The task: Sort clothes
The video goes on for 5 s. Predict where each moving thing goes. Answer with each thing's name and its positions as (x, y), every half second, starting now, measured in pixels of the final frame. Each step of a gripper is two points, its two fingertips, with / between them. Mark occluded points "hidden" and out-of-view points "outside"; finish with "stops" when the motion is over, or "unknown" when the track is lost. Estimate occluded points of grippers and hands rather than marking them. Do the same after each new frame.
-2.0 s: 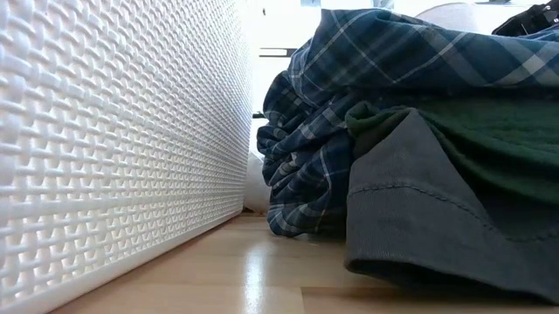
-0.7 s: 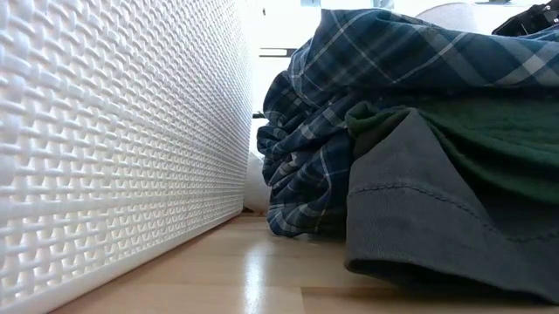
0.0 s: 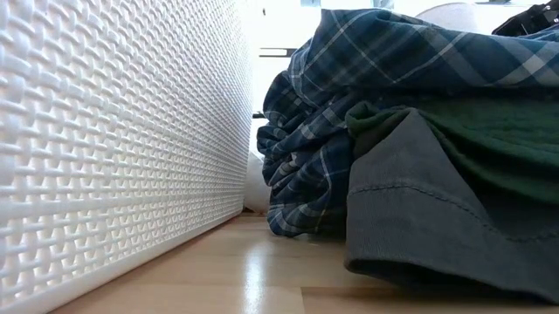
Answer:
white garment: (248, 183) (248, 183) (248, 183) (248, 183) (248, 183) (248, 182) (249, 171) (250, 161) (249, 173) (249, 181) (249, 181)

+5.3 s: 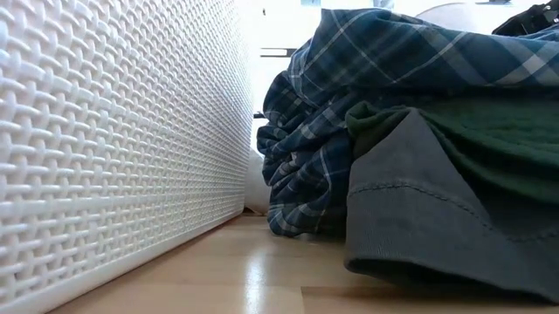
white garment: (249, 181) (249, 181) (249, 181) (253, 167) (259, 118) (262, 98) (265, 78) (266, 73) stops

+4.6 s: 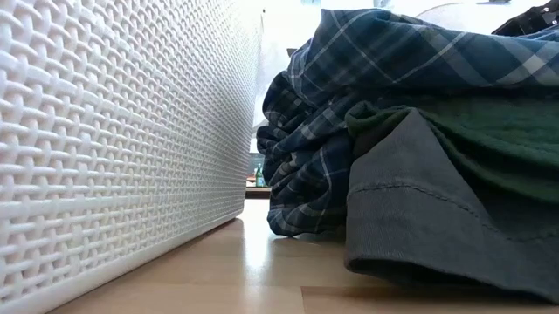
white garment: (267, 72) (266, 72) (264, 72) (262, 72) (261, 70) (259, 69) (250, 70) (234, 73) (224, 44) (222, 13) hidden
white woven basket: (116, 133) (115, 132) (113, 132) (112, 132) (111, 132) (111, 132) (108, 131) (101, 129) stops
left gripper: outside outside outside (243, 31)/(239, 33) (244, 35)/(240, 38) (244, 40)/(240, 42) (250, 57)/(245, 58) (248, 74)/(243, 74) outside outside outside

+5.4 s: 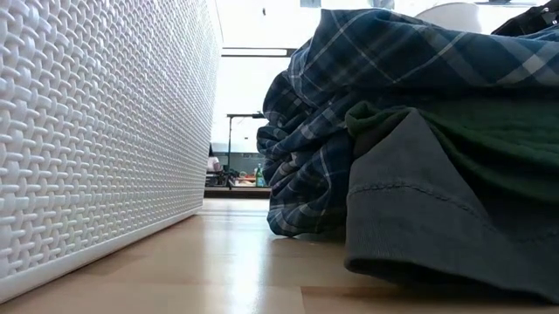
blue plaid garment: (397, 109) (397, 109) (397, 109) (397, 109) (397, 109) (397, 109) (397, 109) (397, 109) (397, 109) (404, 119) (400, 90)
left gripper: outside outside outside outside outside outside (261, 23)/(256, 45) (261, 24)/(255, 46) (252, 44)/(245, 62) (252, 43)/(246, 61) (260, 25)/(254, 45)
right gripper: (480, 78)/(515, 83) (480, 78)/(515, 83) (480, 78)/(515, 83) (480, 78)/(515, 83) (481, 73)/(517, 77) (482, 68)/(519, 71) (482, 65)/(521, 68) outside (419, 19)/(502, 65) (384, 100)/(454, 118) outside

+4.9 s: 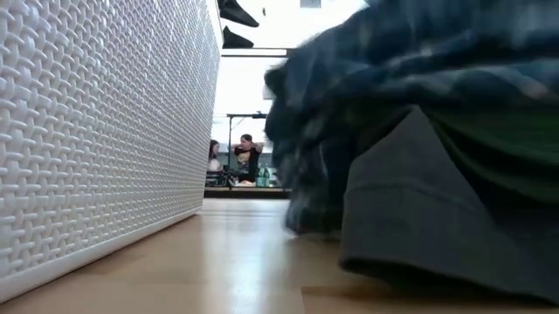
blue plaid garment: (402, 94) (395, 74) (416, 52) (398, 56) (380, 59) (373, 72) (383, 99) (393, 126) stops
left gripper: (259, 25)/(254, 45) (260, 23)/(255, 44) (264, 15)/(258, 37) stops
right gripper: outside outside outside outside outside outside outside (384, 112)/(409, 109) (457, 100)/(480, 98) (510, 119)/(539, 123) (485, 135)/(520, 140)

